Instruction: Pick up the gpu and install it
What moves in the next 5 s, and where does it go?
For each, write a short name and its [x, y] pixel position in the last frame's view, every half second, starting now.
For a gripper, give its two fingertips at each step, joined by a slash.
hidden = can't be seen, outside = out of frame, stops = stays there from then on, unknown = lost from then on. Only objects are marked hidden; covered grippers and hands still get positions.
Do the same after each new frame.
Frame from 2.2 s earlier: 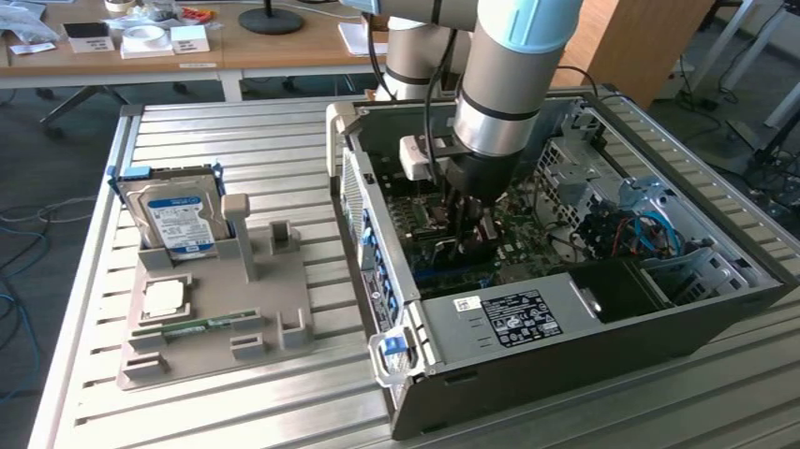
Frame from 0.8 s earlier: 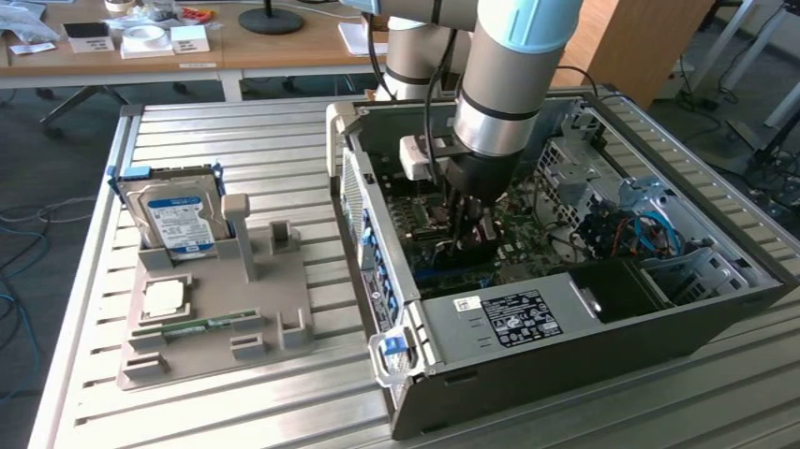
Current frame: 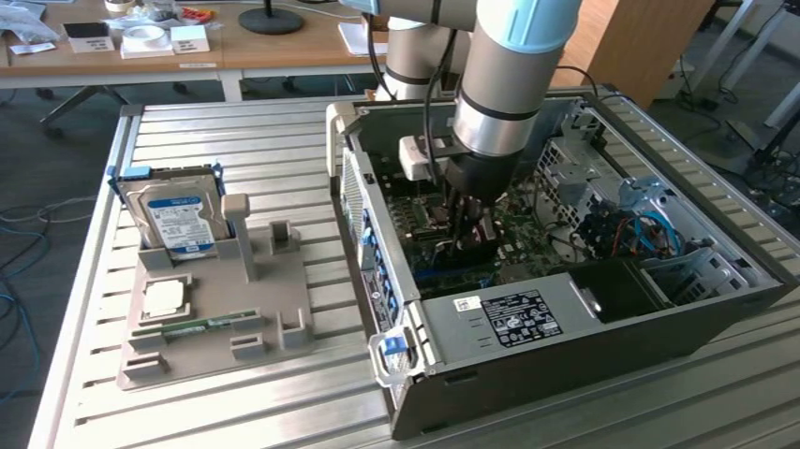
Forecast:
gripper: [452, 243]/[456, 253] [452, 243]/[456, 253] [451, 243]/[455, 253] [451, 243]/[455, 253] [451, 243]/[455, 254] [450, 241]/[456, 255] [451, 238]/[457, 252] [454, 229]/[460, 244] [457, 220]/[463, 234] [460, 210]/[466, 225] [462, 202]/[469, 217]

